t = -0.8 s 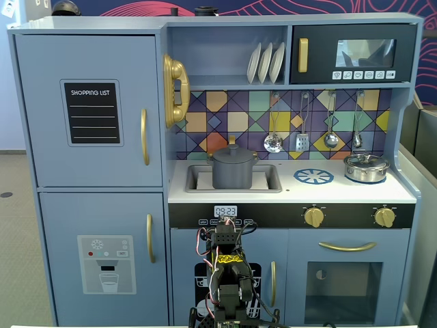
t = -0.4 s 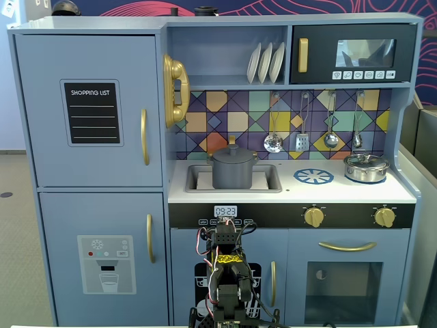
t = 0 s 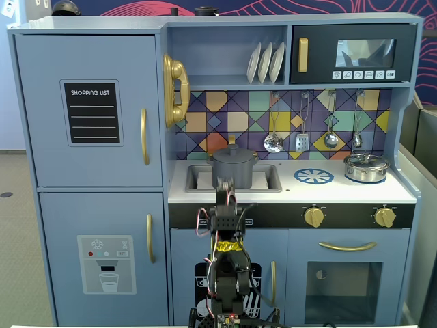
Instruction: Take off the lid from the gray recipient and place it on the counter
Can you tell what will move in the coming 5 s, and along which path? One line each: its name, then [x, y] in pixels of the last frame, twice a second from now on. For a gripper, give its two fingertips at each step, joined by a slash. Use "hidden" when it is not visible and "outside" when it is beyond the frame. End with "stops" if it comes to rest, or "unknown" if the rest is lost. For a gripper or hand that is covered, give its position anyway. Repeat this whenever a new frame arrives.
gray pot lid: [233, 154] [233, 154] [233, 154] [233, 154] [233, 154] [233, 150] [237, 144] [276, 141] [301, 159] [307, 174] [308, 184]
black robot gripper: [223, 205]/[229, 205] [225, 181]/[234, 181] [228, 157]/[239, 157] [228, 150]/[243, 150] [229, 149]/[240, 149] [229, 144]/[237, 144] [233, 138]/[241, 138] [270, 135]/[279, 136] [295, 153]/[303, 154] [301, 168]/[309, 169] [304, 178]/[311, 180]

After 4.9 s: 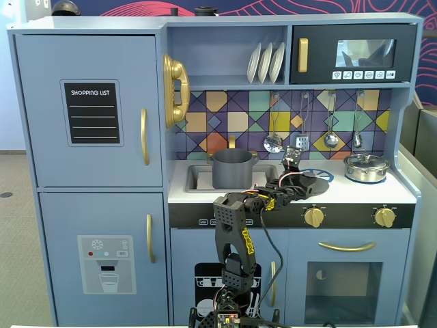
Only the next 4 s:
black robot gripper: [304, 178]/[311, 180] [302, 177]/[310, 179] [301, 177]/[309, 179] [300, 178]/[310, 180] [298, 175]/[308, 178] [292, 170]/[304, 172] [266, 186]/[276, 187] [231, 216]/[241, 216] [226, 241]/[234, 241]

